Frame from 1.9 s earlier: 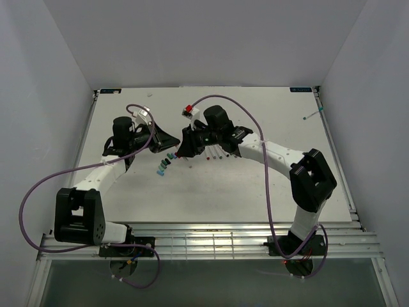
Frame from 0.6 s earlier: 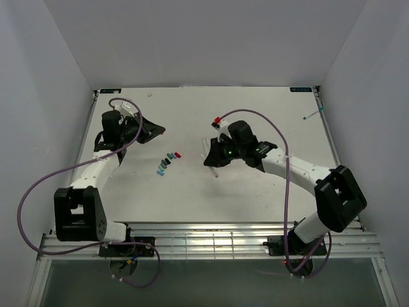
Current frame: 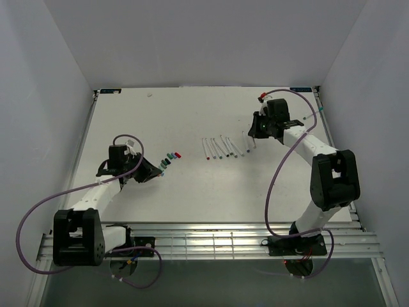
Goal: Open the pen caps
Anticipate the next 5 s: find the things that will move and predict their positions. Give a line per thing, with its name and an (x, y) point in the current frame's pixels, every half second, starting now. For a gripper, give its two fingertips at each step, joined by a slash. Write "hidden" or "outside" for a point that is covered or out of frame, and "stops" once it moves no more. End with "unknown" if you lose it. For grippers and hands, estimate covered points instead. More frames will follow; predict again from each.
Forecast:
robot's left gripper: (160, 172)/(161, 171) (158, 179)/(160, 178) (158, 180)/(161, 176) (157, 179)/(163, 172) (157, 177)/(164, 169) (159, 173)/(167, 164) (168, 177)/(176, 169) (174, 179)/(183, 170) stops
robot's right gripper: (250, 134)/(251, 134) (253, 139)/(255, 139) (253, 138)/(254, 138) (250, 140)/(251, 140) (249, 137)/(257, 138) (296, 104)/(306, 109) (296, 108)/(308, 115) (304, 107)/(315, 114) (306, 113)/(317, 120) stops

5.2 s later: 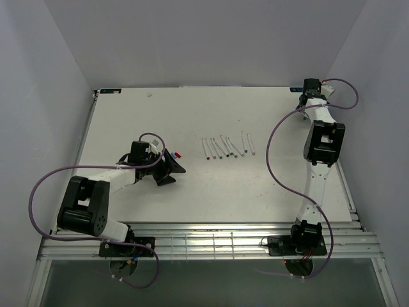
white pen with teal tip: (312, 114) (312, 114) (311, 113) (307, 114) (286, 122) (244, 131) (225, 143) (206, 154) (203, 157) stops
teal pen cap: hidden hidden hidden hidden hidden (240, 119) (218, 132) (197, 144) (193, 147) (194, 146) hidden
robot's left gripper: (176, 179)/(185, 171) (176, 180)/(186, 171) (177, 180)/(186, 171) (176, 179)/(185, 170) (175, 173)/(185, 164) (181, 156)/(189, 146) (194, 154)/(201, 143) (195, 151)/(202, 140) (197, 147)/(201, 141) (198, 145)/(199, 144) (198, 146)/(199, 145)
robot's right gripper: (305, 114)/(314, 120) (307, 115)/(311, 118) (307, 115)/(309, 116) (303, 117)/(305, 118) (285, 127)/(286, 128) (247, 134)/(248, 134) (217, 152)/(218, 152) (208, 158)/(209, 158) (205, 160)/(206, 160) (204, 158)/(205, 158) (196, 151)/(201, 149)

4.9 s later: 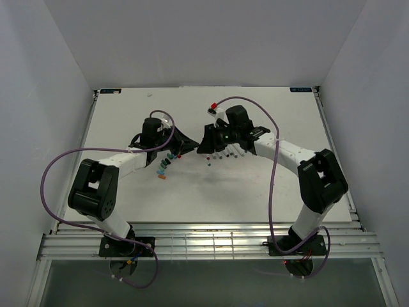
white pen with teal tip: (203, 156) (203, 156) (202, 160) (212, 160) (238, 145) (265, 131) (265, 131) (265, 132) (264, 133) (260, 137) (255, 142)
teal pen cap: hidden hidden (195, 150) hidden hidden hidden hidden (162, 182) stops
robot's left gripper: (198, 146)/(199, 145) (198, 146)/(199, 144) (197, 148)/(198, 146) (179, 122)/(180, 121) (169, 160)/(170, 159) (165, 179)/(167, 177) (162, 185)/(163, 184) (162, 183)/(163, 181) (160, 184)/(165, 178) (159, 184)/(165, 176) (159, 184)/(167, 172)
robot's right gripper: (197, 151)/(202, 149) (196, 156)/(197, 155) (196, 160)/(197, 160) (201, 184)/(202, 183) (237, 135)/(239, 135) (261, 130)/(262, 130) (261, 129)/(263, 129) (261, 132)/(262, 132) (260, 133)/(261, 133) (257, 138)/(258, 138) (253, 140)/(258, 140)

